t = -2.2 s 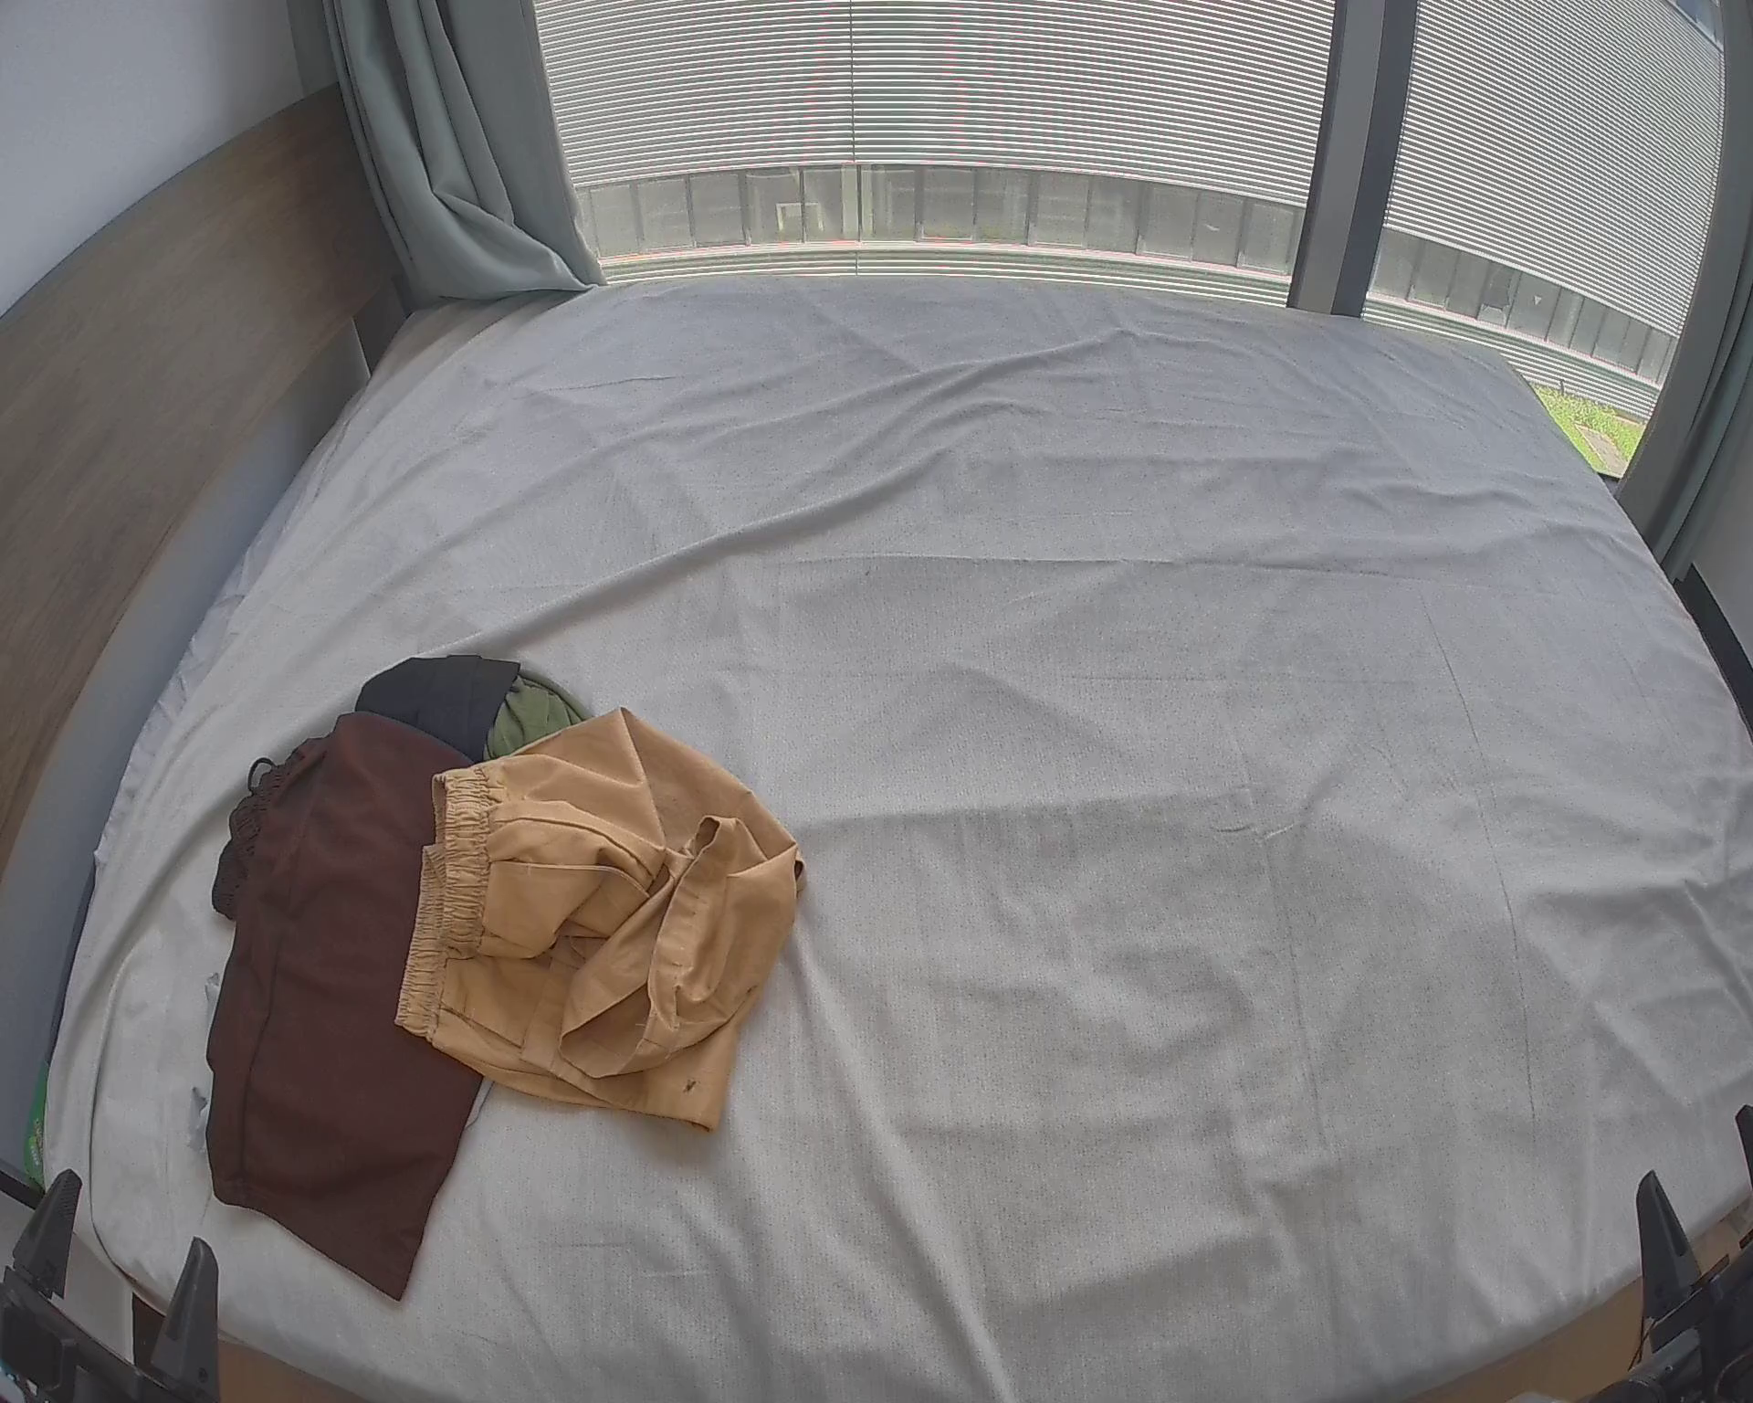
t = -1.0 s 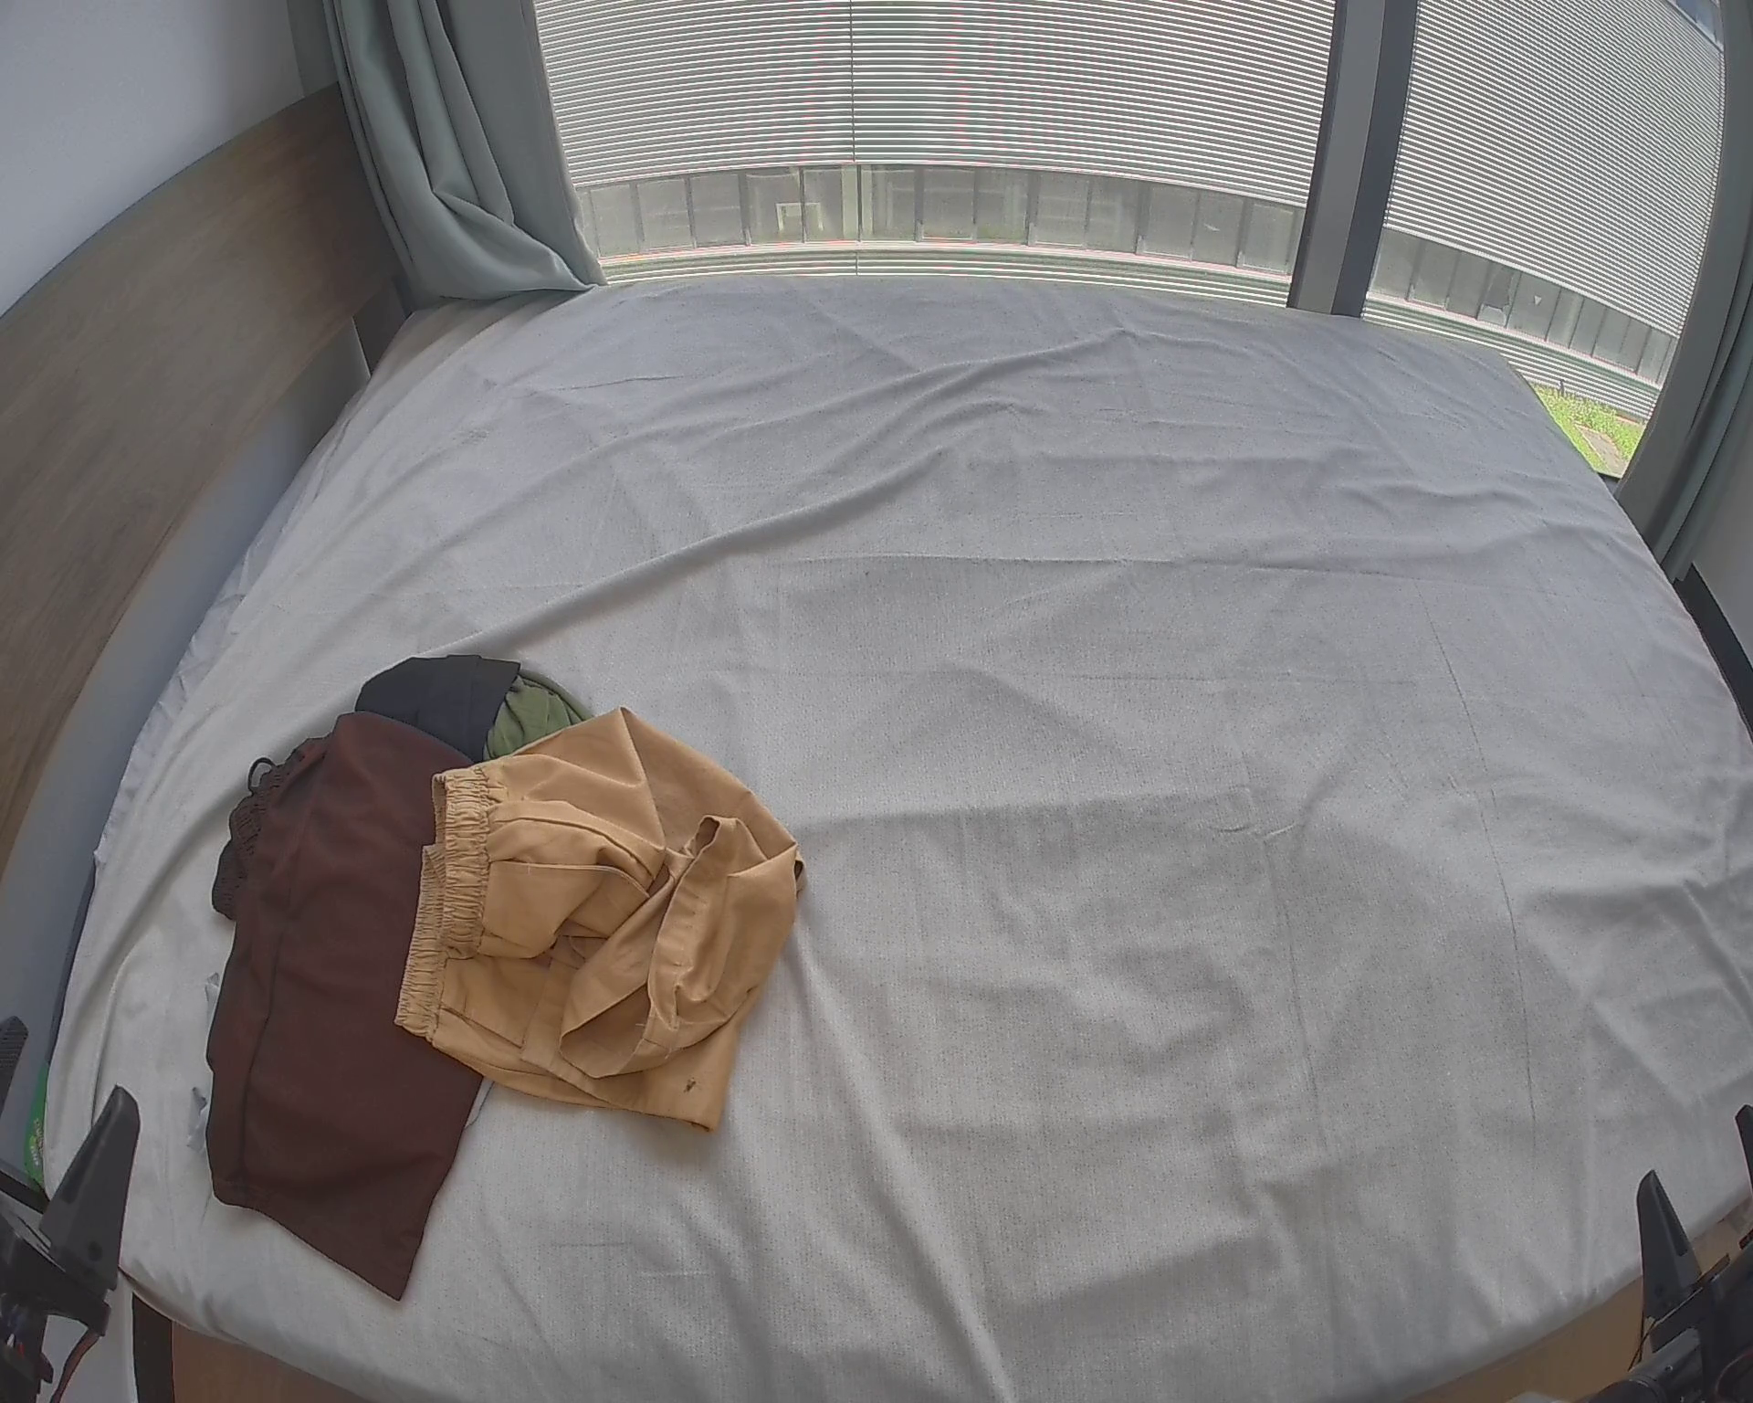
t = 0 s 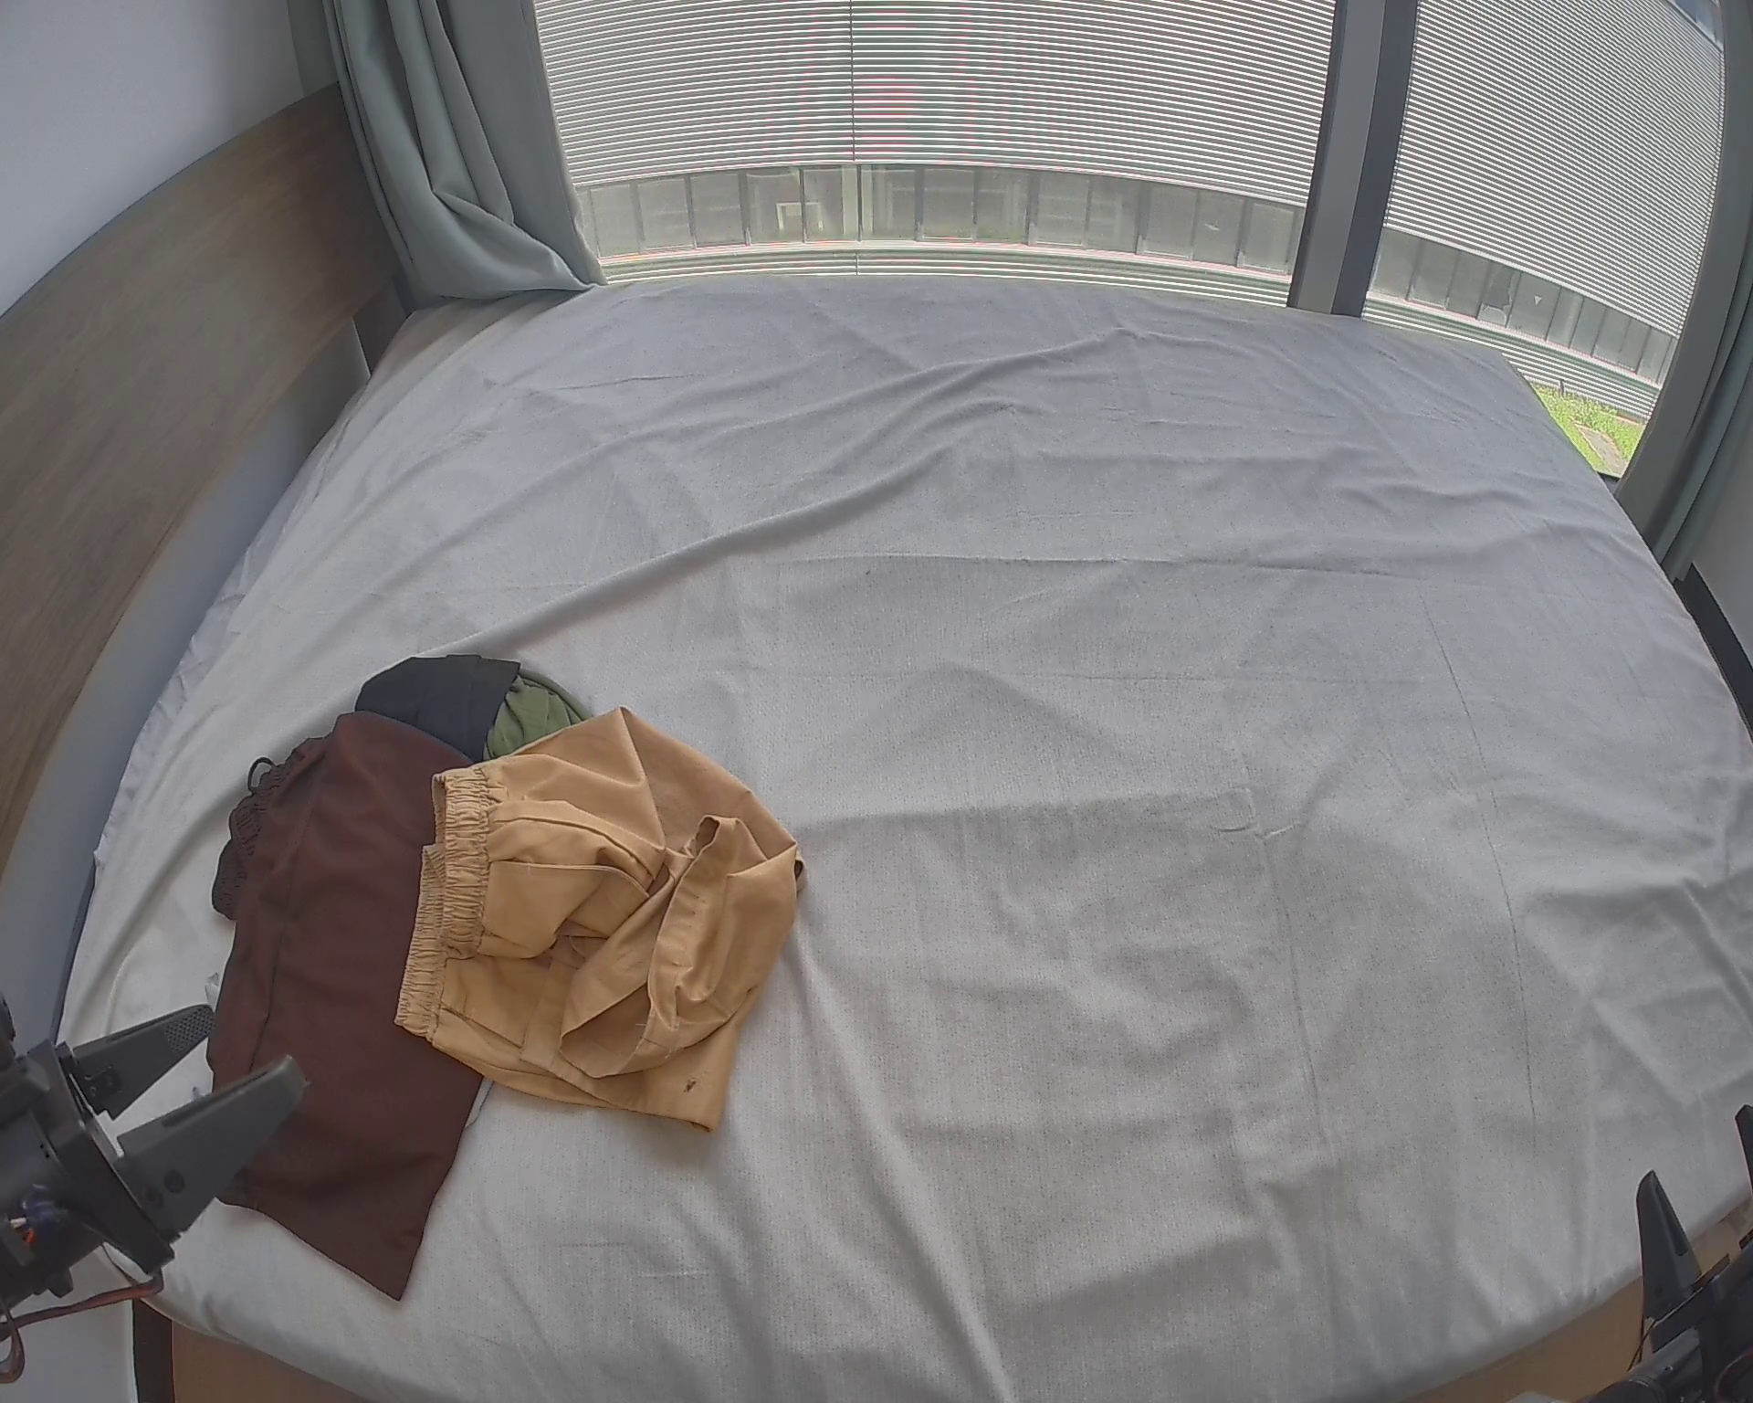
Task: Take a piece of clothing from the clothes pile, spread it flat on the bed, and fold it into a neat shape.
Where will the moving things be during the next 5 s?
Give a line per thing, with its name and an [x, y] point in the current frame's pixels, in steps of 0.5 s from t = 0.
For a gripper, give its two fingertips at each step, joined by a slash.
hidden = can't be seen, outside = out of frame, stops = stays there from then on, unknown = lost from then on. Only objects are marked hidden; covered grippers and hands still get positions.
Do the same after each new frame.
robot's left gripper: [210, 1018]/[288, 1074] [260, 921]/[331, 938] [304, 898]/[373, 894] [348, 869]/[419, 857] [386, 864]/[457, 848] [416, 860]/[487, 844] [464, 861]/[536, 849] [506, 866]/[580, 859] [505, 854]/[580, 845] [538, 854]/[543, 853] [539, 828]/[543, 826]

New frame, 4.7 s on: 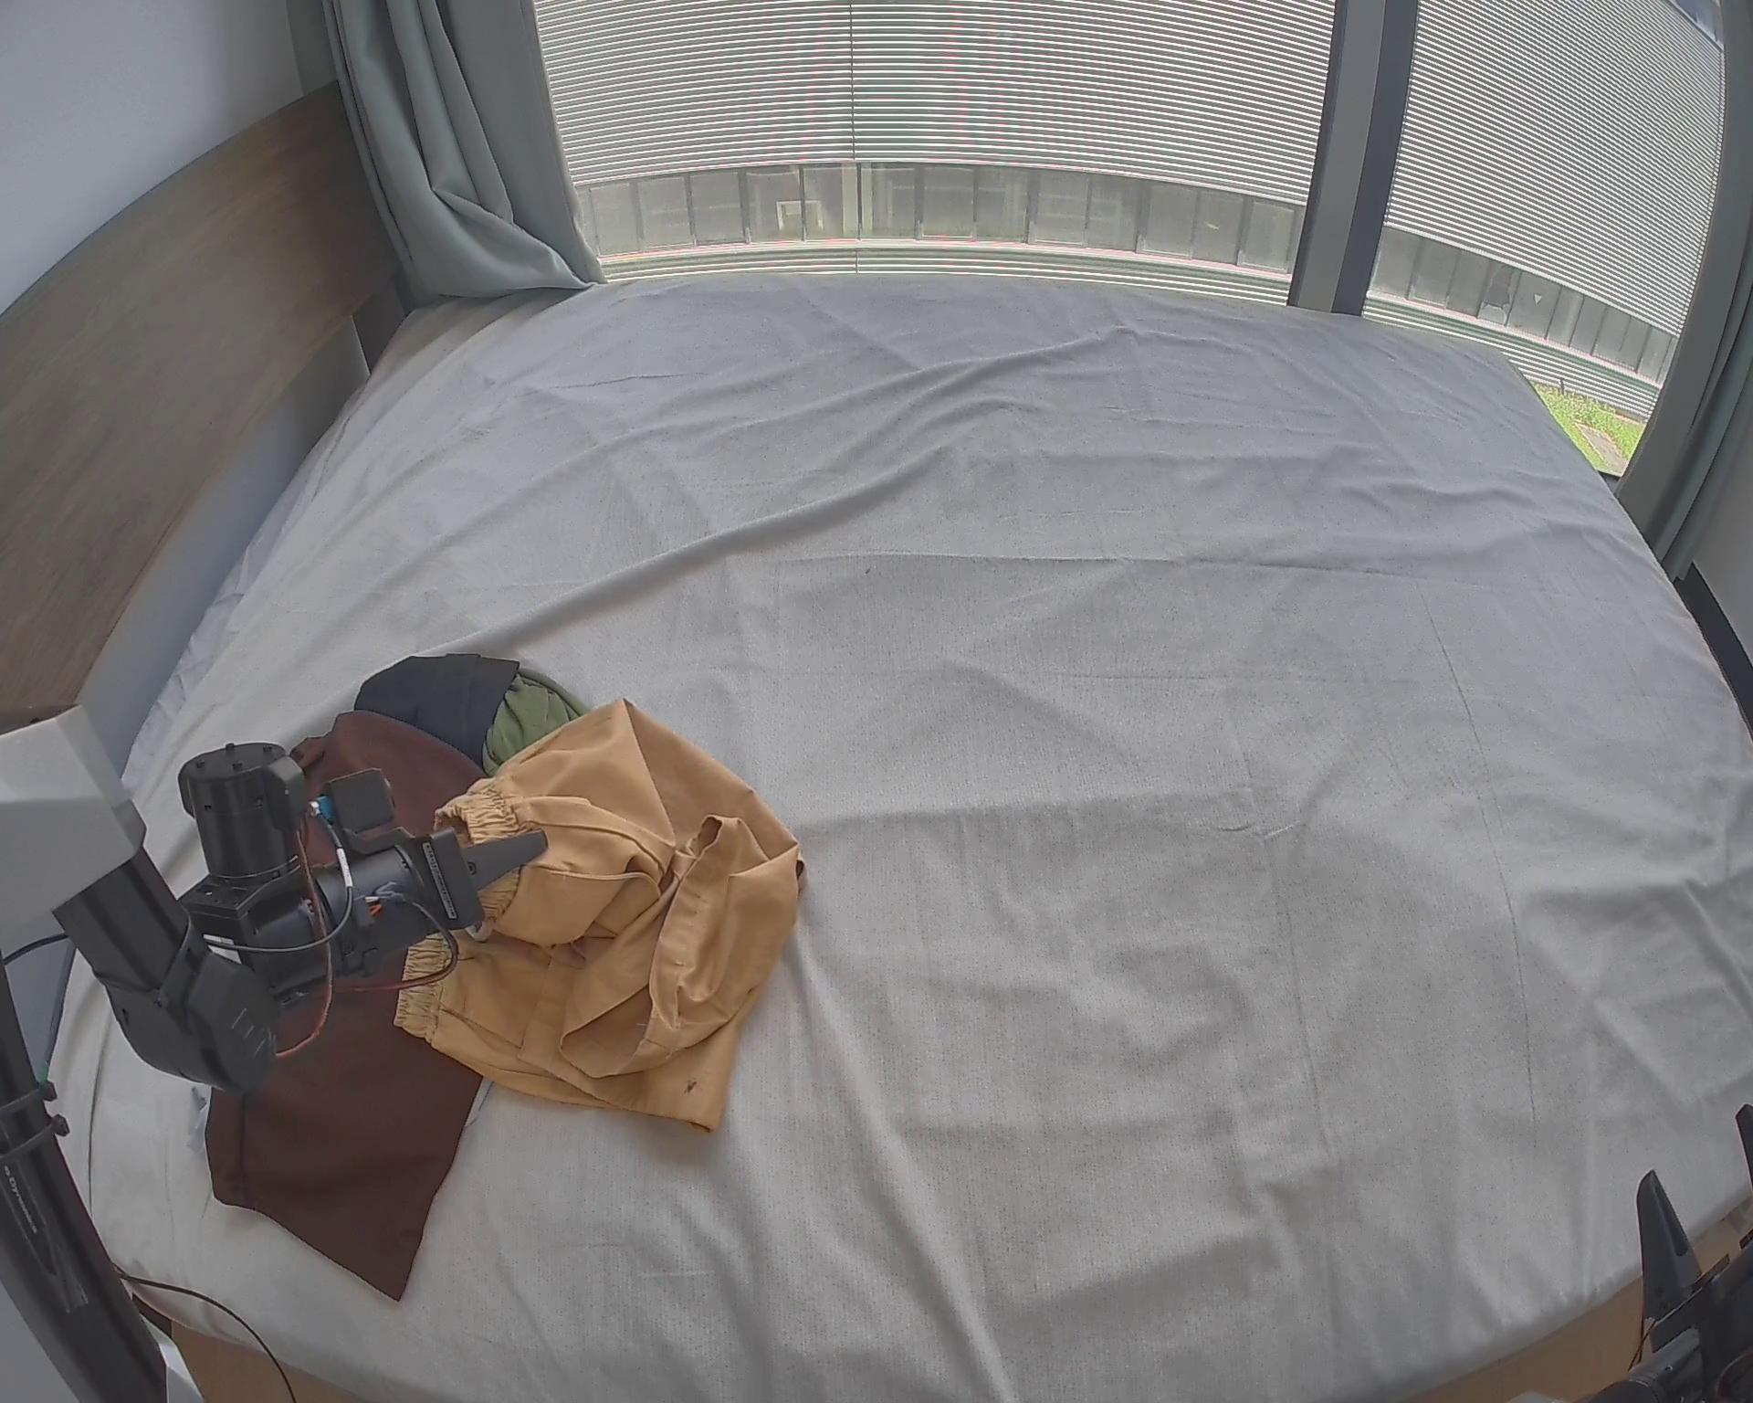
tan drawstring shorts: [605, 923] [611, 913] [622, 913] [630, 910] [696, 904] [758, 898] [825, 902] [908, 944] [989, 985] [1086, 1033] [1187, 1031]
robot's left gripper: [541, 844]/[545, 843] [538, 798]/[542, 796] [558, 784]/[563, 783] [578, 750]/[582, 747] [620, 692]/[624, 685] [684, 640]/[686, 631] [811, 600]/[813, 589] [964, 685]/[968, 676] [1163, 792]/[1169, 785] [1317, 888]/[1322, 882] [1445, 721]/[1451, 711]

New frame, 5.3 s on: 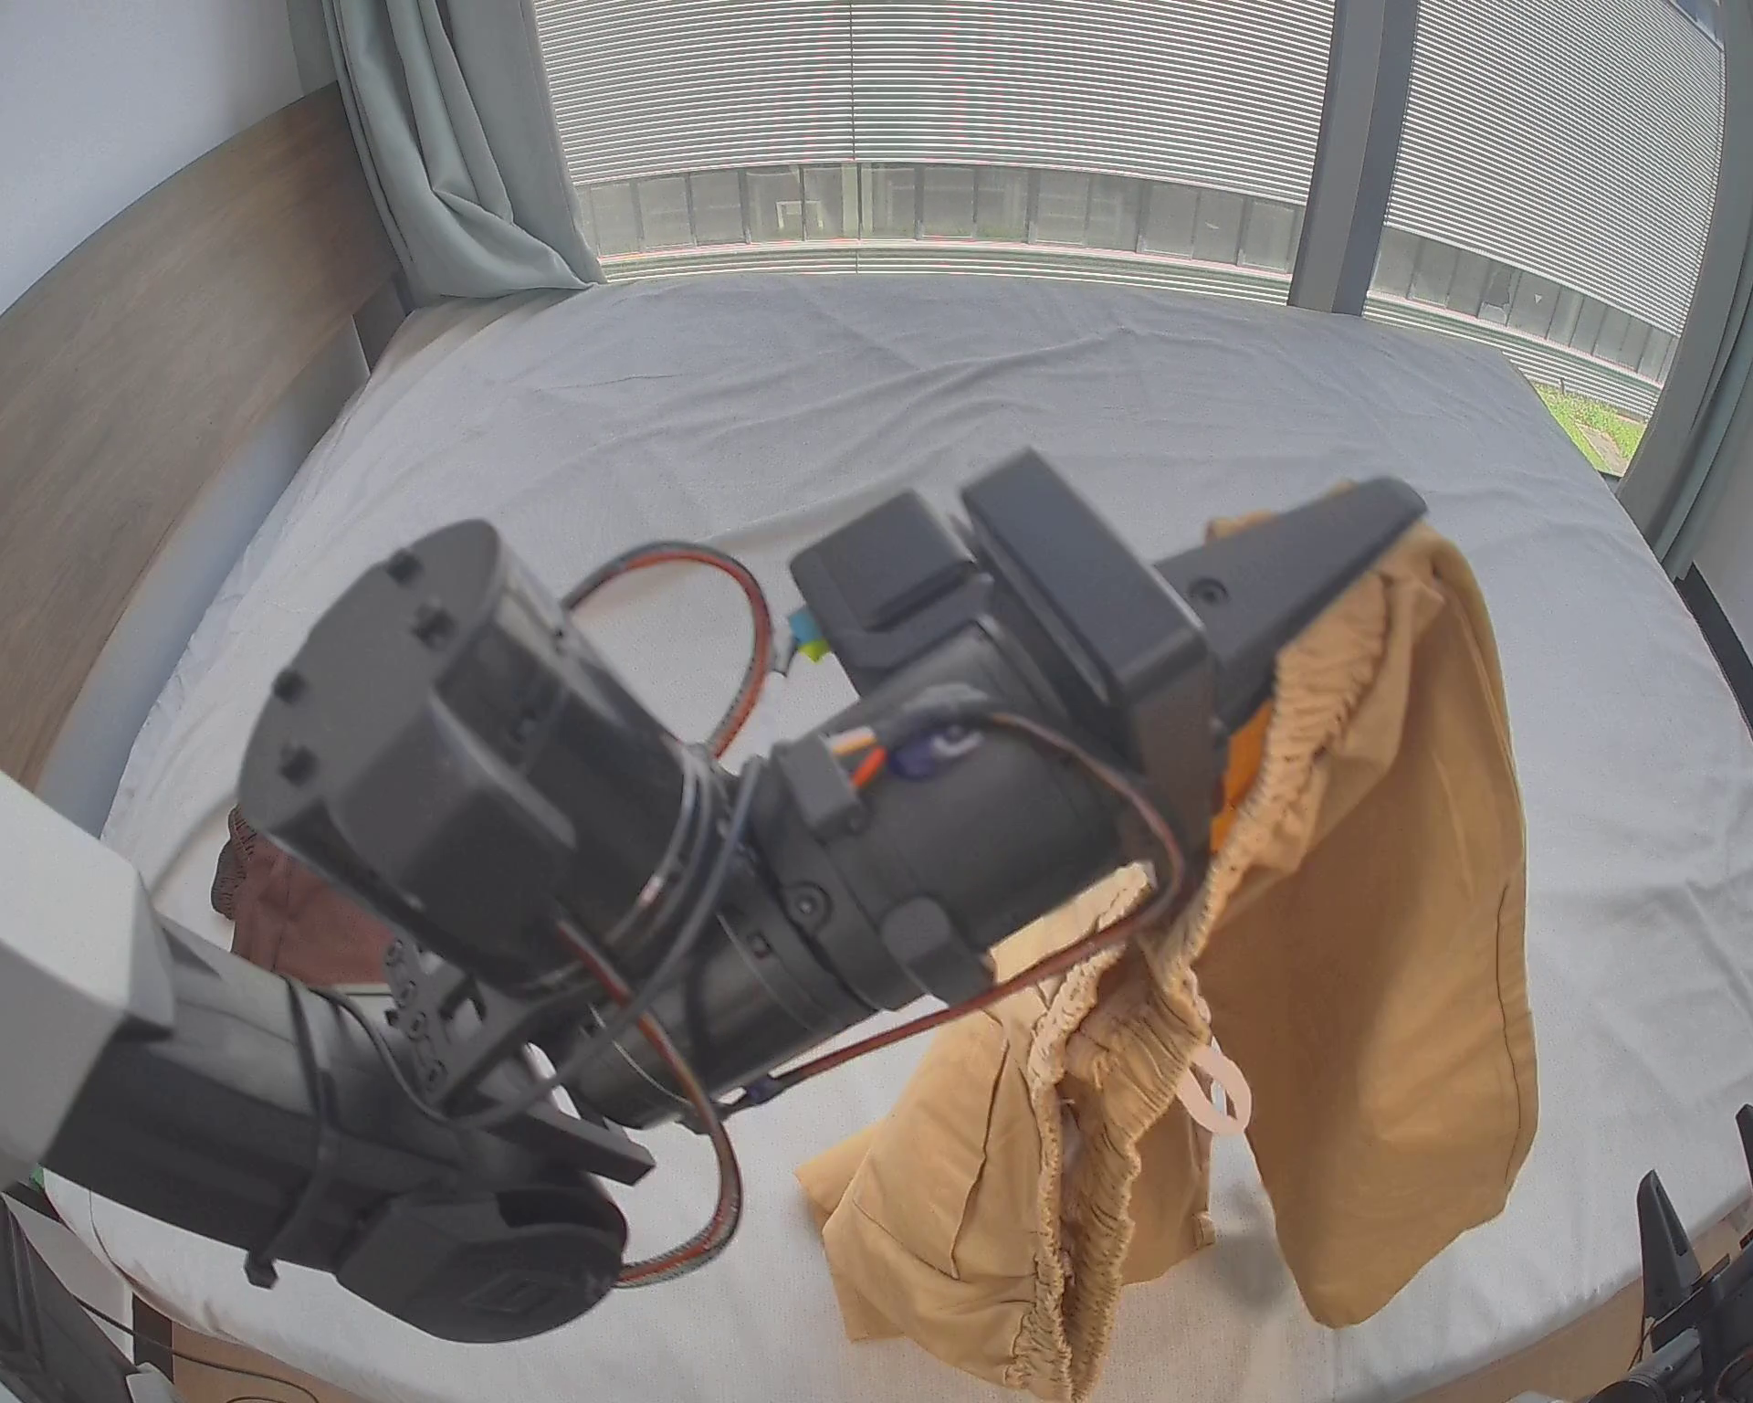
tan drawstring shorts: [1224, 976] [1076, 985] [973, 1027] [966, 1041] [956, 1042] [940, 1039] [923, 1041] stops
robot's left gripper: [1402, 507]/[1405, 492] [1111, 627]/[1113, 616] [932, 761]/[934, 754] [825, 804]/[828, 798] [744, 832]/[747, 828] [660, 822]/[664, 818] [628, 855]/[632, 852] stops
robot's right gripper: [1651, 1174]/[1742, 1109] [1651, 1173]/[1743, 1110] [1651, 1173]/[1742, 1110] [1651, 1173]/[1743, 1110] [1651, 1173]/[1743, 1110] [1651, 1173]/[1743, 1110] [1651, 1174]/[1742, 1109] [1648, 1177]/[1741, 1109] [1722, 1117]/outside [1642, 1097]/[1726, 1006] [1501, 1141]/[1575, 1030]

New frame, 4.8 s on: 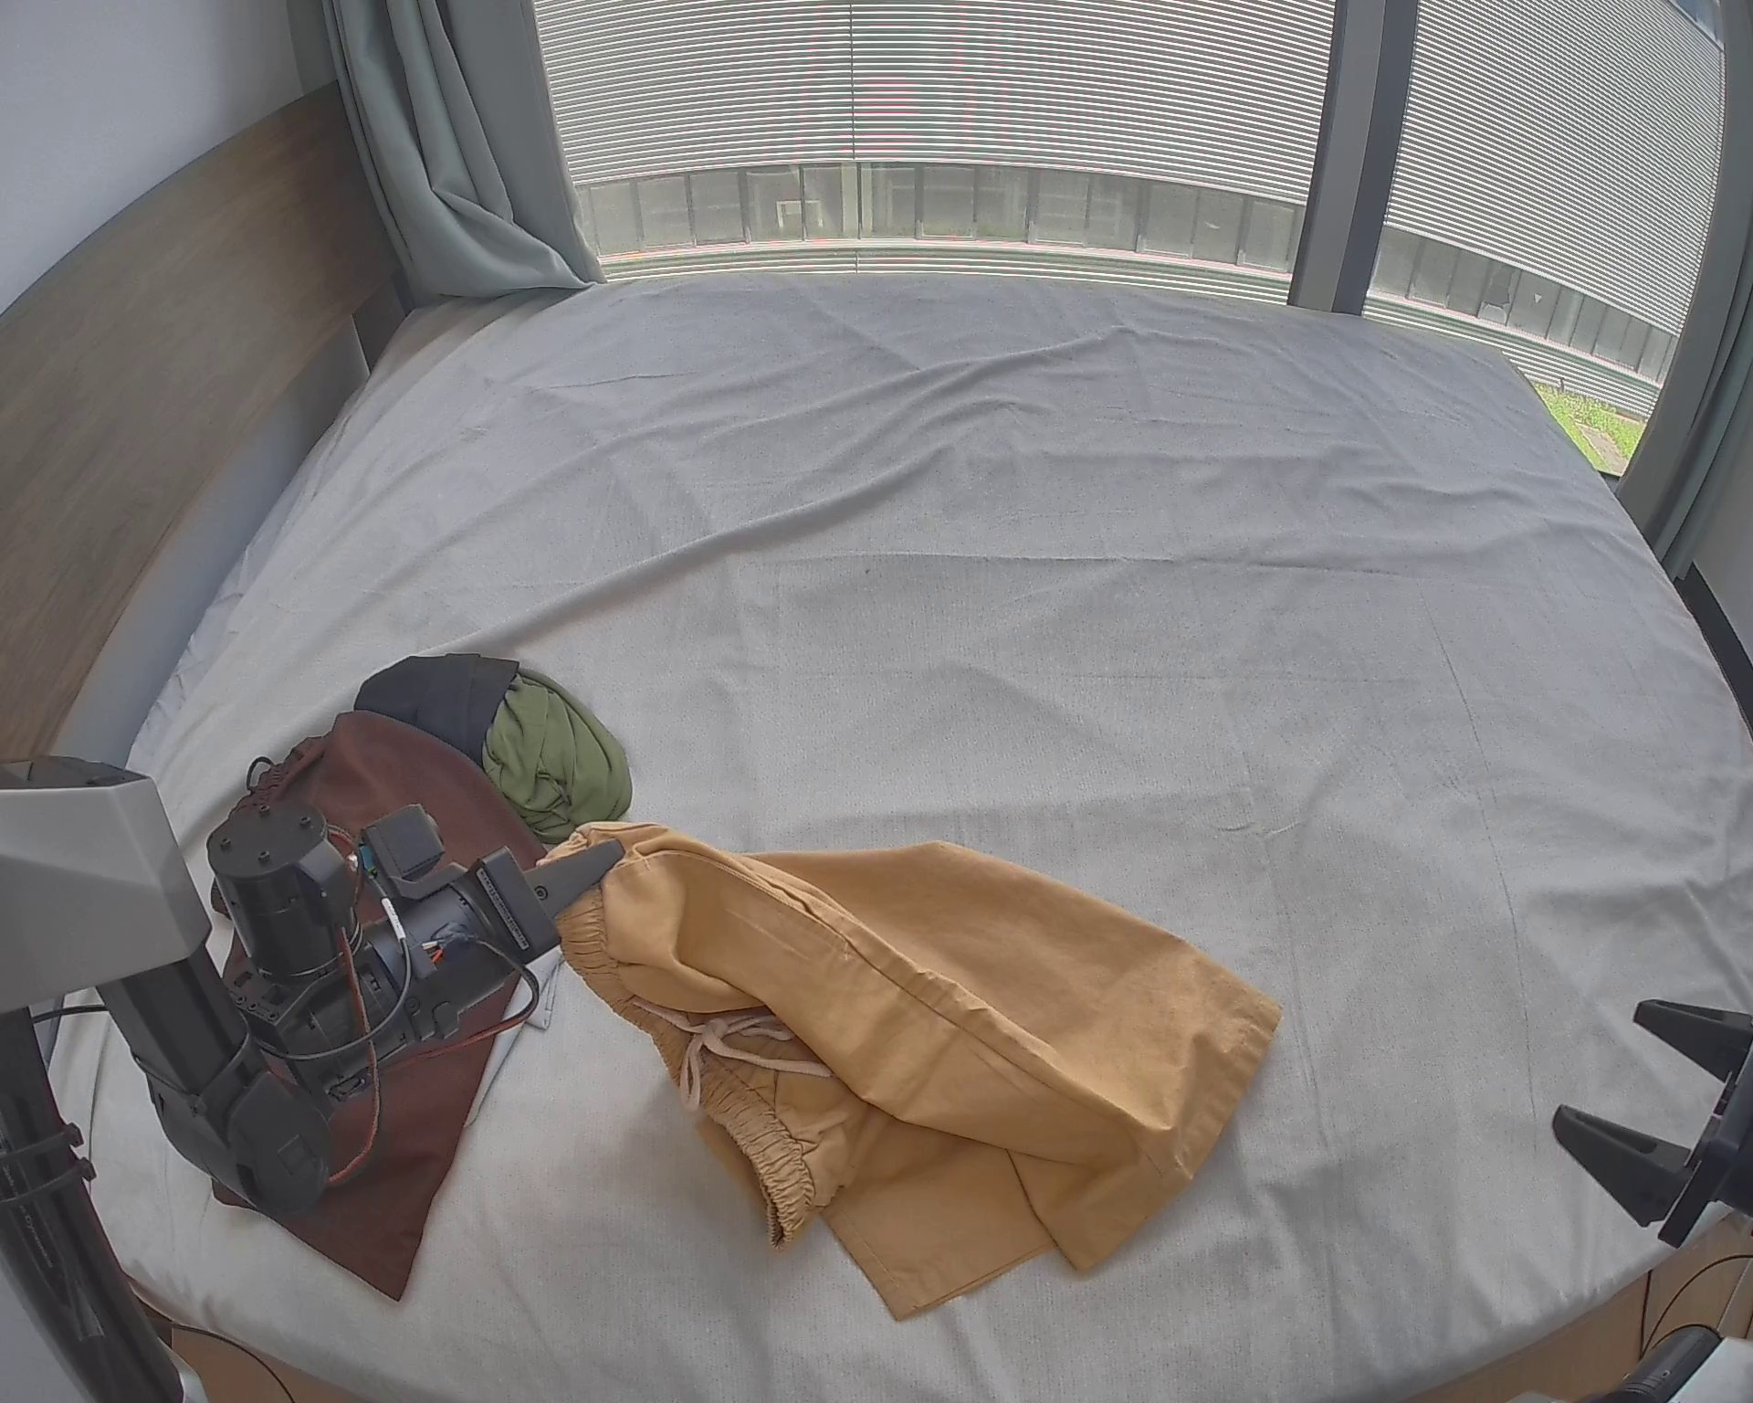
robot's right gripper: [1562, 1109]/[1641, 1008] [1433, 1171]/[1498, 1055] [1337, 1149]/[1392, 1047] [1273, 1183]/[1334, 1106] [1225, 1188]/[1288, 1128] [1175, 1171]/[1239, 1127] [1136, 1195]/[1205, 1165] [1096, 1205]/[1166, 1175] [1111, 1176]/[1151, 1157] [1181, 1054]/[1184, 1053] [1221, 959]/[1224, 959]

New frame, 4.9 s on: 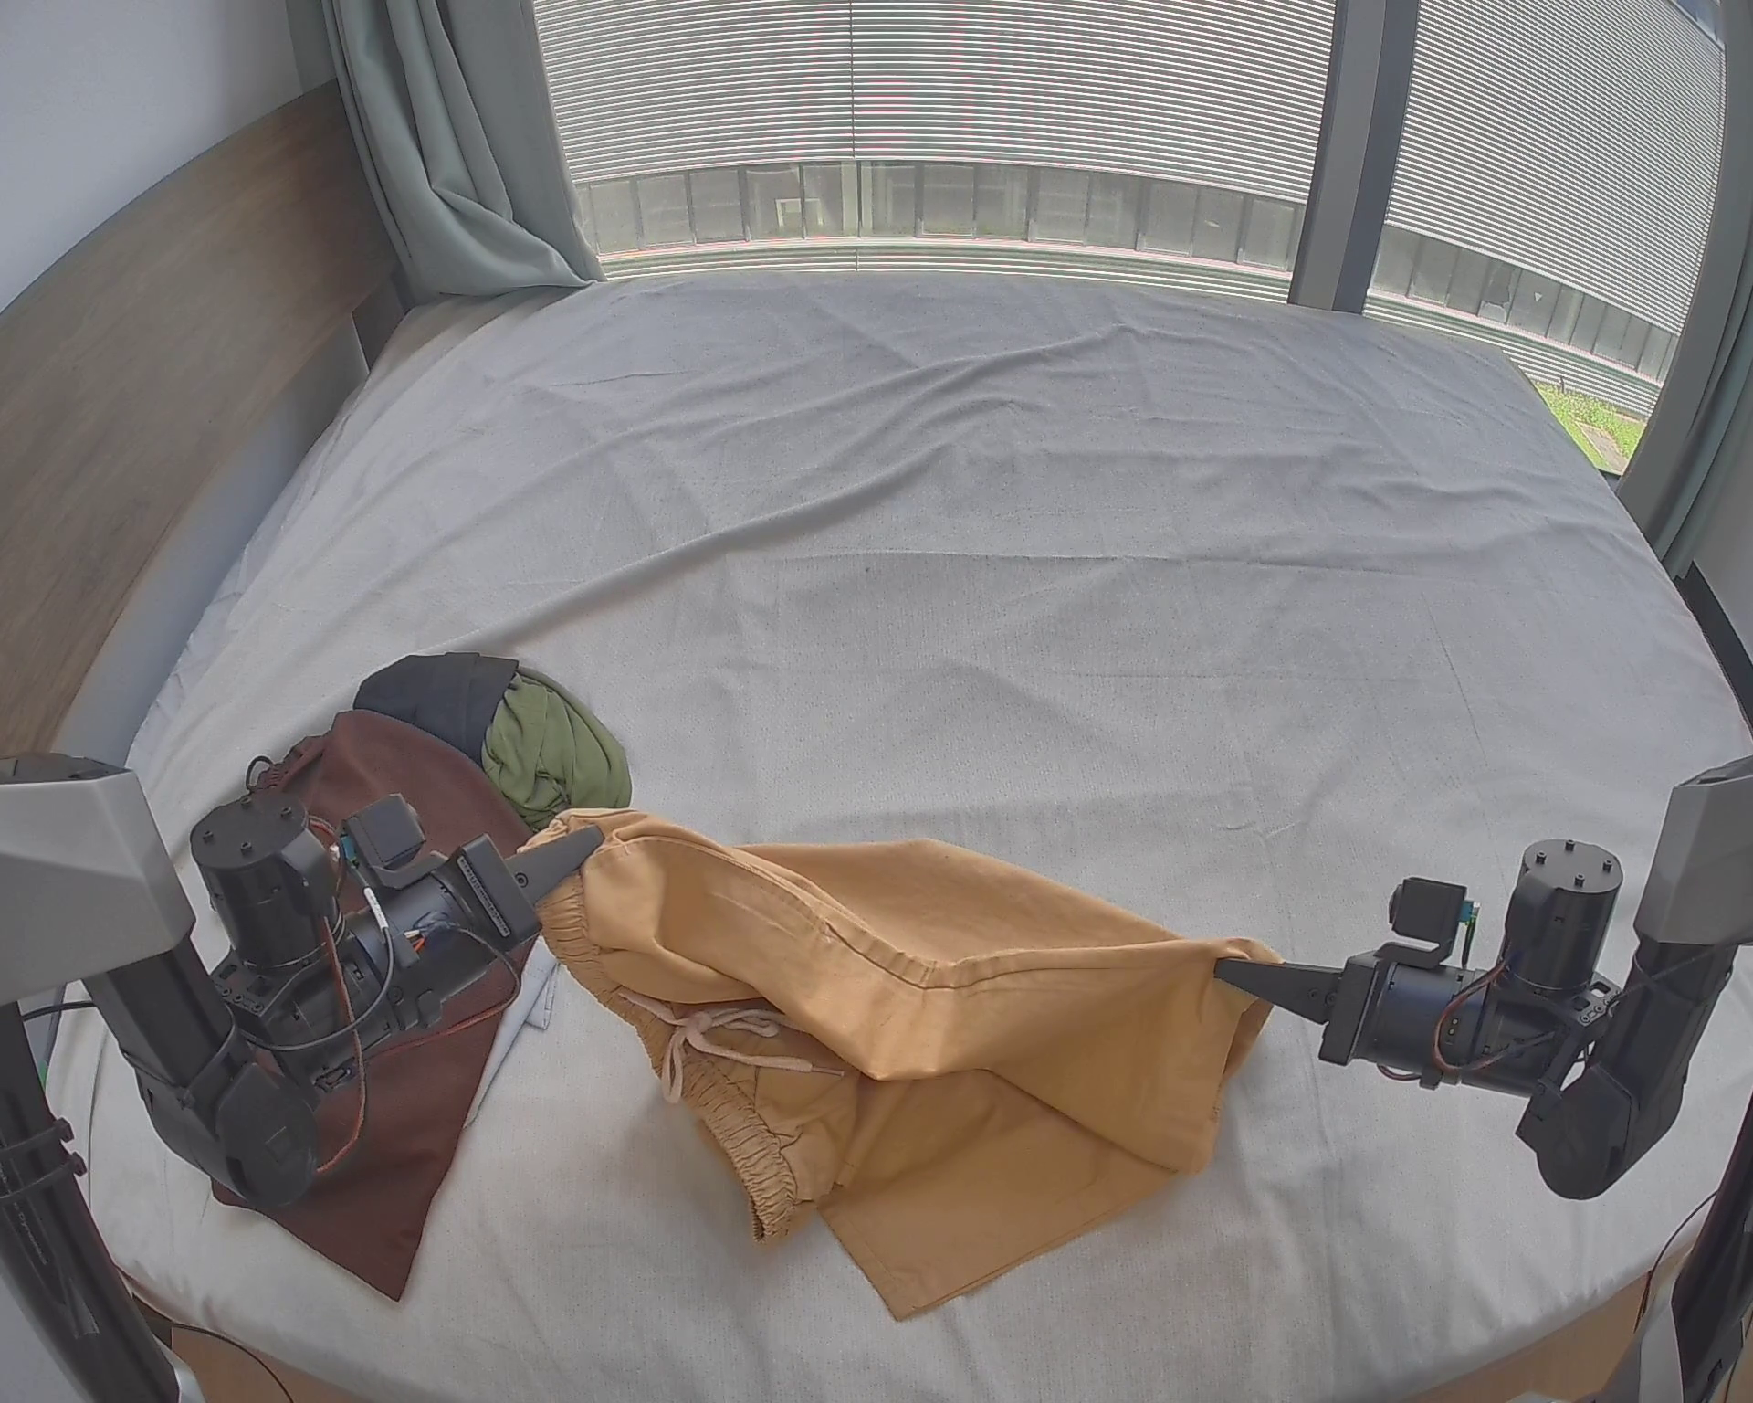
tan drawstring shorts: [907, 1028] [907, 1030] [907, 1030] [907, 1030] [895, 1005] [891, 974] [881, 963] [870, 953] [866, 944] [872, 927] [874, 917]
robot's left gripper: [595, 843]/[599, 840] [596, 840]/[600, 838] [596, 840]/[600, 837] [596, 838]/[600, 835] [587, 800]/[590, 797] [561, 724]/[563, 720] [524, 719]/[527, 716] [478, 733]/[479, 731] [455, 728]/[456, 725] [463, 730]/[464, 728] [472, 739]/[473, 737]
robot's right gripper: [1221, 962]/[1223, 962] [1167, 1006]/[1205, 993] [1116, 1042]/[1166, 1019] [1130, 1024]/[1141, 1019] [1153, 981]/[1156, 979] [1198, 874]/[1199, 874] [1213, 848]/[1214, 848] [1236, 813]/[1237, 813] [1265, 773]/[1266, 774] [1295, 741]/[1295, 742] [1309, 724]/[1309, 725]

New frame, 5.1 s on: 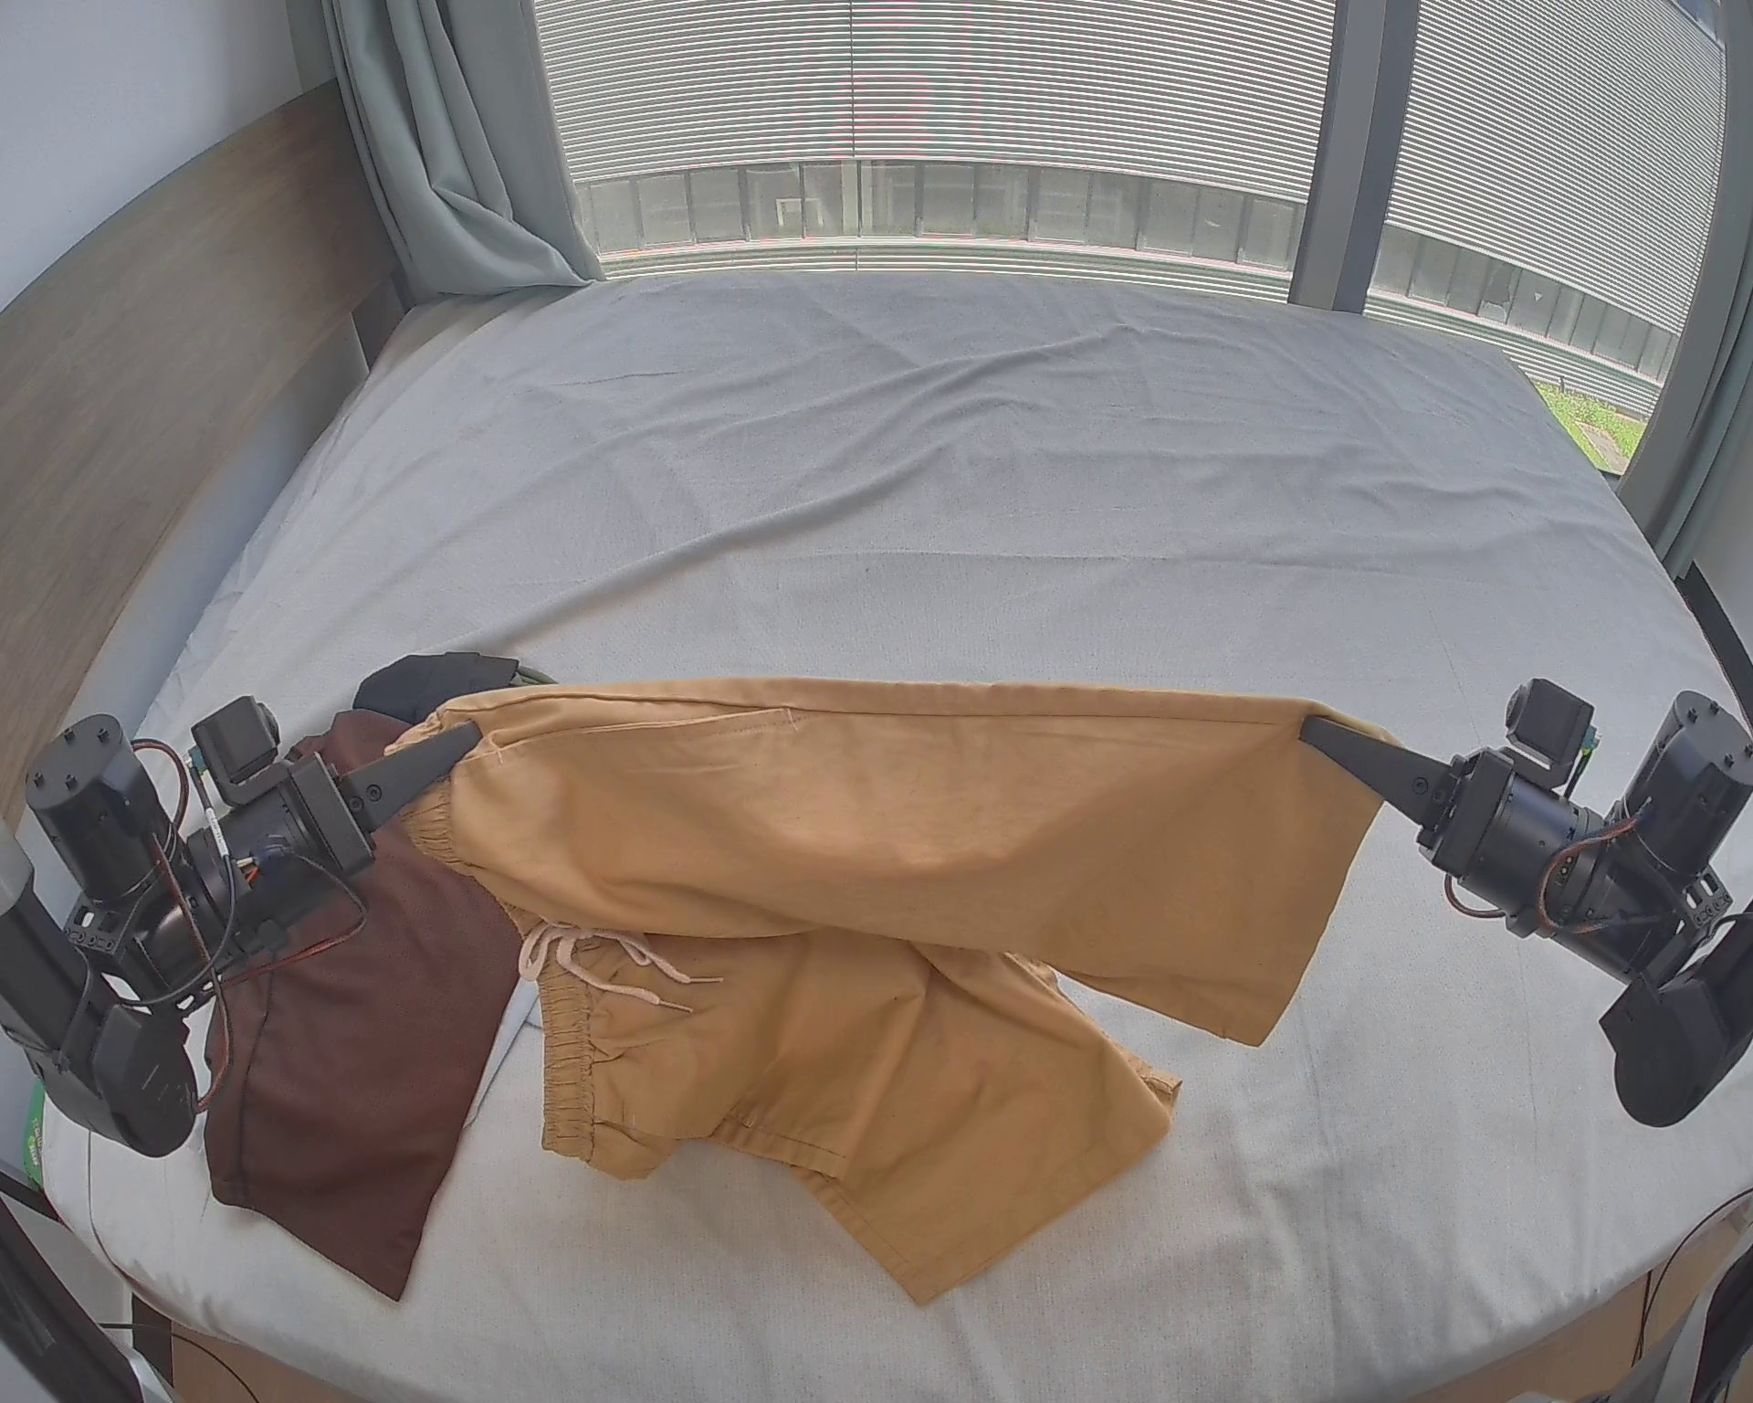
tan drawstring shorts: [874, 915] [874, 900] [875, 891] [877, 886] [879, 881] [878, 876] [875, 874] [874, 882] [876, 921] stops
robot's left gripper: [472, 739]/[473, 737] [468, 713]/[470, 710] [495, 685]/[497, 683] [516, 681]/[519, 679] [544, 661]/[547, 658] [562, 636]/[564, 633] [570, 630]/[572, 627] [580, 624]/[583, 619] [570, 640]/[600, 576] [548, 665]/[579, 597] [519, 677]/[550, 601]
robot's right gripper: [1309, 724]/[1310, 724] [1305, 714]/[1306, 715] [1270, 680]/[1270, 681] [1240, 671]/[1241, 672] [1243, 662]/[1244, 663] [1222, 644]/[1223, 646] [1206, 626]/[1207, 627] [1203, 632]/[1204, 633] [1197, 612]/[1209, 620] [1190, 632]/[1225, 654] [1213, 689]/[1253, 710]

